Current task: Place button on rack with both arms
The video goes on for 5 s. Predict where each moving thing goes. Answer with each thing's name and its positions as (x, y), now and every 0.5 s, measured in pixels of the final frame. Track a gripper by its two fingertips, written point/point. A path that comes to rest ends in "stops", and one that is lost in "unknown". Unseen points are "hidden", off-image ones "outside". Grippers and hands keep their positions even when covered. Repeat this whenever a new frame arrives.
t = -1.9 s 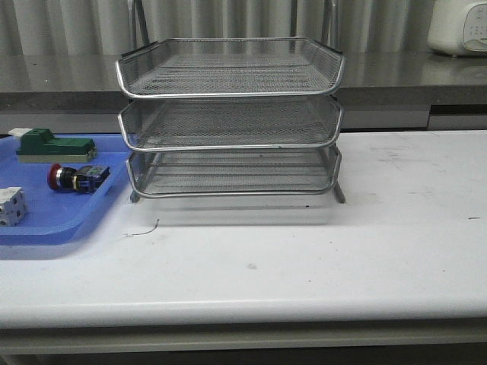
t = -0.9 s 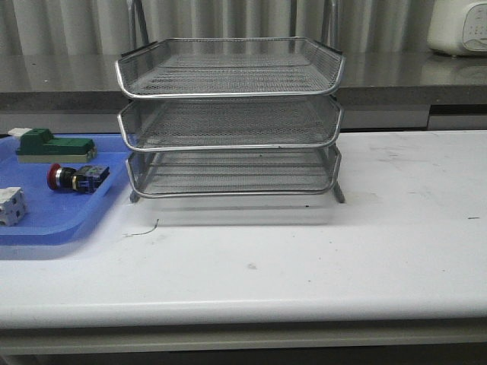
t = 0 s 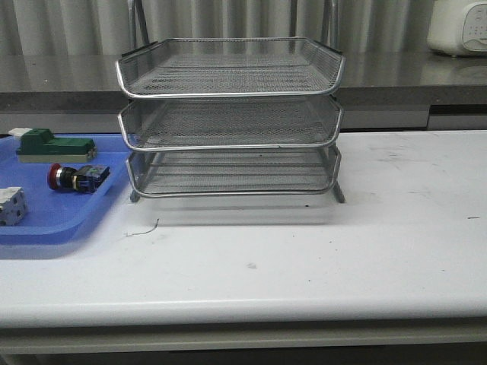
robot's right gripper: outside outside outside outside (396, 103)/(442, 127) (326, 110)/(357, 137) (317, 130)/(337, 152) (331, 125)/(347, 145) (320, 124)/(329, 135) stops

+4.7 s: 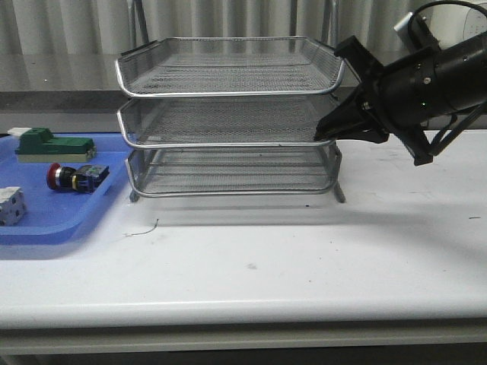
silver wire mesh tray: (230, 120) (229, 127) (228, 135) (227, 146) (226, 156) (226, 162) stops
robot's right gripper: (322, 126)/(326, 133) (323, 126)/(328, 132) (333, 143)/(337, 149) (347, 172)/(353, 178) (352, 186)/(359, 194) (356, 137)/(385, 172) (442, 17)/(453, 24) outside outside outside outside

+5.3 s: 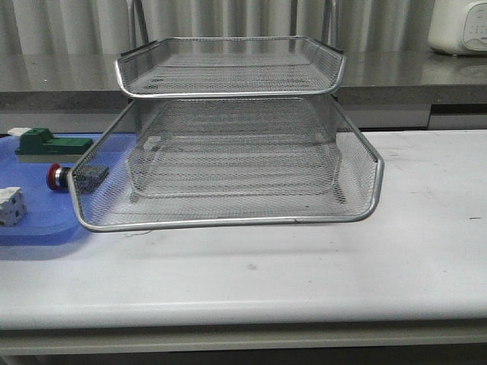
red push button switch: (78, 178) (78, 178) (78, 178) (78, 178) (78, 178) (75, 179) (59, 176) (11, 124) (5, 60) (118, 78) (221, 113)
robot's left gripper: outside (18, 119)/(45, 137) (52, 158)/(72, 175) (63, 167)/(81, 185) (77, 176)/(94, 194) (83, 181)/(94, 193) (78, 184)/(86, 192) (17, 133)/(27, 138) outside/(4, 76) (90, 53)/(101, 56) (231, 119)/(244, 128)

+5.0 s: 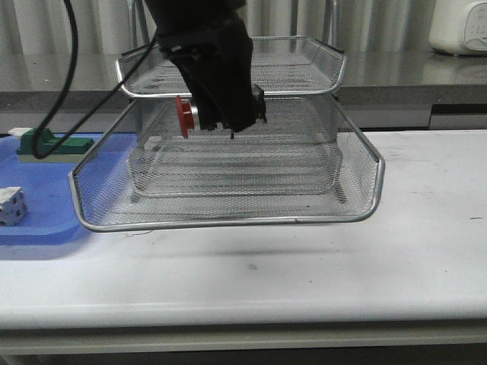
red push button switch: (221, 113) (225, 153) (223, 157) stops
robot's left gripper: (231, 118)/(243, 127) (237, 164)/(250, 176) (231, 150)/(253, 169) (219, 134)/(238, 149) (208, 80)/(208, 80) (20, 59)/(20, 59) outside outside stops

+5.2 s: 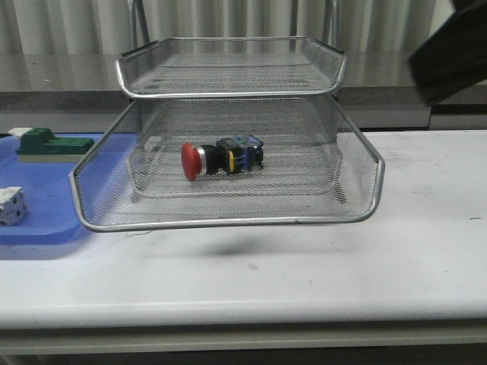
red push button switch: (223, 157) (223, 157) (223, 157) (224, 149) (226, 128) (228, 114) stops
silver wire mesh tray: (226, 162) (226, 162) (226, 162) (227, 155) (229, 136) (231, 123) stops
robot's right gripper: (411, 77)/(411, 77) (233, 252)/(233, 252) (210, 261)/(210, 261) (191, 249)/(191, 249) (199, 199)/(199, 199) (214, 169)/(215, 169) (209, 168)/(210, 168) (384, 67)/(384, 67) outside outside outside

